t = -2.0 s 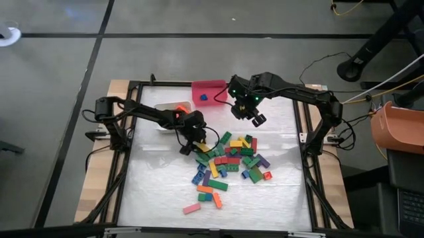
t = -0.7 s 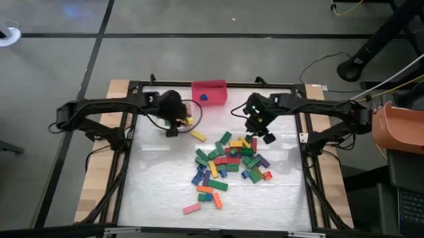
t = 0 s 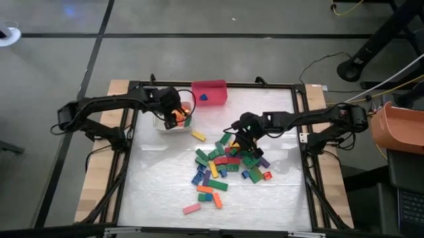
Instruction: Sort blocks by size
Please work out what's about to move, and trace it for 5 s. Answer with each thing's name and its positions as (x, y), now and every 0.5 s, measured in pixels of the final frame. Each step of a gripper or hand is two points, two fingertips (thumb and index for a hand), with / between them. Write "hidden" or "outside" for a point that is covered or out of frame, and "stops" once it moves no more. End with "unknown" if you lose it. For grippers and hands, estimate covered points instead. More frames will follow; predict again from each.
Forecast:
small green brick: (233, 151) (233, 151) (233, 151) (227, 124) (221, 97) (218, 91) hidden hidden hidden hidden hidden
human hand: outside outside outside outside (242, 236)/(242, 225) (240, 233)/(238, 219) (242, 231)/(241, 215) (241, 232)/(241, 217) outside outside outside
robot's left gripper: (173, 108)/(176, 115) (173, 108)/(176, 116) (173, 108)/(176, 116) (174, 110)/(177, 118) (184, 117)/(186, 125) (196, 134)/(197, 142) (199, 157)/(199, 166) (198, 166)/(198, 174) (200, 178)/(198, 187) (197, 179)/(195, 188) (194, 181)/(192, 190)
robot's right gripper: (237, 152)/(232, 146) (236, 157)/(230, 148) (234, 154)/(232, 151) (218, 128)/(216, 124) (221, 95)/(219, 91) (218, 94)/(217, 90) (220, 92)/(218, 85) (220, 92)/(218, 84) (215, 99)/(213, 91) (218, 105)/(212, 98) (212, 103)/(207, 95)

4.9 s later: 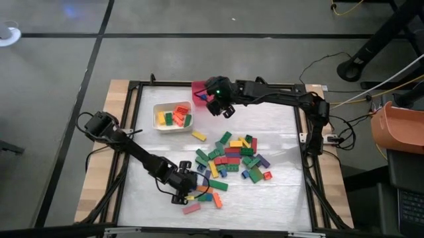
small green brick: (248, 139) (248, 139) (248, 139) (248, 139) (248, 139) (248, 139) (248, 139) hidden hidden hidden (217, 93)
small blue brick: hidden hidden (200, 162) (207, 132) hidden hidden hidden (203, 96) (203, 96) hidden (203, 96)
robot's left gripper: (194, 182)/(192, 191) (195, 181)/(193, 189) (198, 178)/(197, 183) (208, 139)/(207, 144) (205, 91)/(206, 96) (204, 87)/(207, 94) (203, 88)/(207, 96) (202, 91)/(205, 98) (201, 91)/(204, 99) (204, 93)/(206, 101) (202, 109)/(204, 117)
robot's right gripper: (212, 103)/(207, 95) (217, 105)/(211, 97) (240, 96)/(235, 87) (254, 113)/(248, 104) (256, 136)/(250, 128) (252, 138)/(247, 130) (250, 141)/(248, 132) (250, 142)/(248, 133) (248, 142)/(247, 133) (244, 134)/(243, 130) (220, 100)/(219, 94)

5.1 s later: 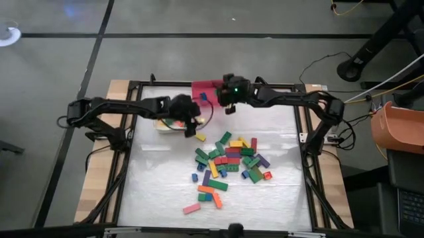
small green brick: (217, 93) (215, 92) hidden hidden hidden hidden (211, 100) stops
small blue brick: (195, 178) (195, 178) (195, 178) hidden hidden hidden hidden hidden (205, 91) (209, 90) (210, 90)
human hand: outside (235, 230)/(238, 219) (236, 234)/(238, 223) outside outside outside outside outside (166, 233)/(171, 222) (166, 234)/(171, 222) (171, 237)/(176, 230)
robot's left gripper: (201, 115)/(202, 124) (201, 141)/(200, 150) (197, 161)/(195, 170) (199, 172)/(193, 180) (198, 176)/(191, 182) (195, 176)/(193, 178) (202, 154)/(201, 157) (204, 105)/(203, 109) (204, 90)/(205, 93) (204, 88)/(206, 95) (208, 94)/(209, 101)
robot's right gripper: (217, 95)/(217, 89) (214, 89)/(215, 82) (215, 91)/(215, 82) (213, 98)/(211, 88) (214, 112)/(210, 104) (230, 128)/(224, 121) (246, 133)/(239, 126) (257, 136)/(250, 129) (243, 142)/(239, 134) (236, 147)/(232, 138) (239, 148)/(237, 139)

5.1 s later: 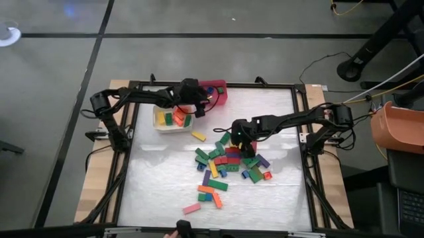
wide yellow brick: (235, 143) (235, 143) (223, 138) (201, 126) (183, 113) (183, 114) (186, 115) hidden hidden hidden (186, 115)
robot's left gripper: (209, 95)/(210, 103) (212, 100)/(213, 108) (204, 107)/(204, 115) (186, 130)/(186, 138) (182, 149)/(181, 157) (182, 148)/(181, 156) (198, 137)/(197, 146) (202, 132)/(200, 140) (201, 135)/(199, 141) (205, 133)/(204, 136) (186, 120)/(185, 124)
robot's right gripper: (238, 148)/(236, 139) (239, 147)/(238, 141) (230, 144)/(229, 138) (202, 127)/(201, 121) (187, 115)/(187, 110) (185, 118)/(184, 108) (207, 116)/(204, 105) (232, 114)/(229, 103) (238, 117)/(234, 106) (237, 120)/(234, 110) (246, 137)/(244, 127)

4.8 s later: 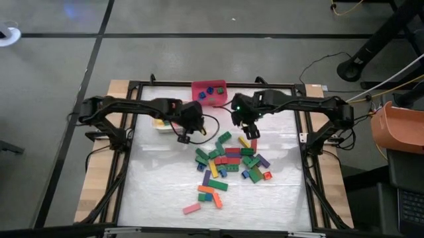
long yellow block: (201, 130) hidden hidden hidden hidden hidden hidden hidden hidden (166, 122) (166, 122)
long yellow block: (244, 142) (244, 142) (244, 142) (244, 142) (241, 139) (225, 128) (211, 109) (200, 109) (188, 110) hidden hidden
robot's left gripper: (198, 125)/(197, 128) (174, 119)/(174, 123) (171, 116)/(172, 123) (171, 116)/(172, 123) (171, 116)/(172, 122) (170, 116)/(172, 122) (172, 115)/(174, 122) (174, 122)/(176, 129) (175, 129)/(177, 136) (188, 154)/(187, 161) (189, 191)/(187, 199)
robot's right gripper: (242, 129)/(239, 119) (249, 142)/(248, 133) (245, 146)/(244, 137) (243, 145)/(245, 136) (245, 140)/(246, 135) (221, 131)/(221, 128) (212, 107)/(213, 104) (194, 107)/(194, 104) (179, 111)/(180, 106) (192, 110)/(191, 106) (205, 105)/(205, 101)

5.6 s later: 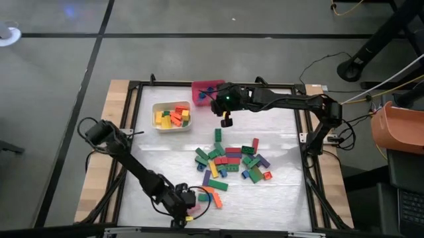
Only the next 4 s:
long pink block: (191, 208) (191, 208) (193, 210) (193, 210) (193, 209) hidden hidden hidden (174, 120)
green cube: (201, 197) (201, 197) (201, 197) (201, 197) (201, 196) (201, 190) (201, 184) stops
long purple block: (206, 178) (206, 178) (206, 178) (206, 178) (206, 177) (206, 173) (207, 169) stops
robot's left gripper: (191, 209)/(191, 217) (189, 204)/(188, 212) (191, 208)/(191, 216) (191, 206)/(191, 214) (189, 199)/(189, 204) (190, 185)/(189, 189) (179, 144)/(180, 148) (165, 114)/(166, 118) (163, 109)/(165, 116)
robot's right gripper: (212, 109)/(212, 104) (213, 109)/(212, 104) (213, 109)/(212, 104) (213, 109)/(212, 104) (216, 110)/(215, 106) (228, 98)/(228, 93) (246, 90)/(245, 86) (242, 94)/(241, 89) (233, 102)/(232, 95)

